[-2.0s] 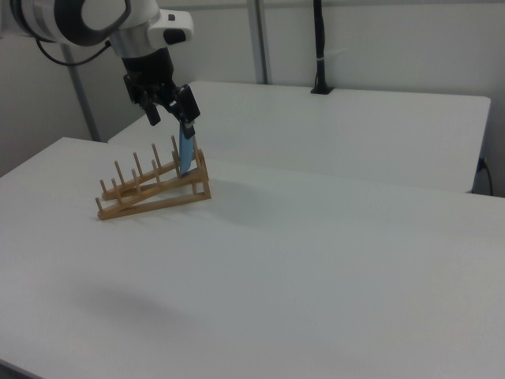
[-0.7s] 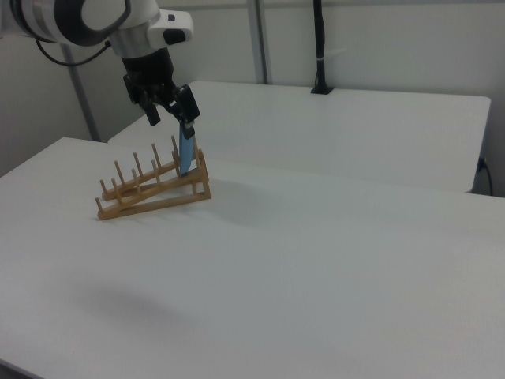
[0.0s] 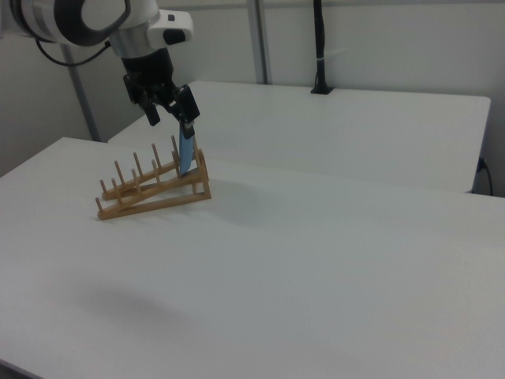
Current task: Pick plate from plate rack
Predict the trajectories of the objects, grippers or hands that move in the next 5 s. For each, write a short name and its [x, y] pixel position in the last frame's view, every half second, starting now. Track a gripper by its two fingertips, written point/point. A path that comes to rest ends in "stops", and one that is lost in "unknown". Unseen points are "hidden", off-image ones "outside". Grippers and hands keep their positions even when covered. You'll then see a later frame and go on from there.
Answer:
gripper: [190, 136]/[158, 124] [190, 136]/[158, 124] [194, 137]/[156, 130] [209, 128]/[168, 129] [211, 99]/[176, 99] [203, 111]/[176, 109] [201, 118]/[178, 114] [197, 123]/[174, 119] [195, 125]/[178, 122] [195, 129]/[184, 128] [192, 129]/[189, 129]

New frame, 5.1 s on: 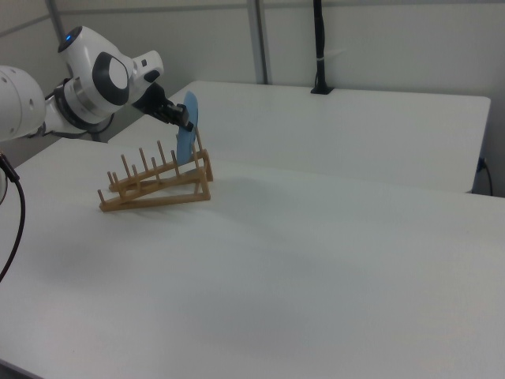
blue plate: [187, 128] [186, 109] [185, 116] [184, 123] [189, 185] [193, 234] [198, 252] [203, 271] [205, 282] stops
gripper: [192, 128]/[190, 128] [191, 110]/[189, 110] [199, 90]/[196, 90] [196, 114]/[194, 113] [212, 177]/[208, 177] [226, 229]/[222, 229] [231, 262]/[228, 261] [240, 278]/[236, 277] [255, 293]/[237, 288] [269, 278]/[229, 266] [244, 213]/[211, 194]

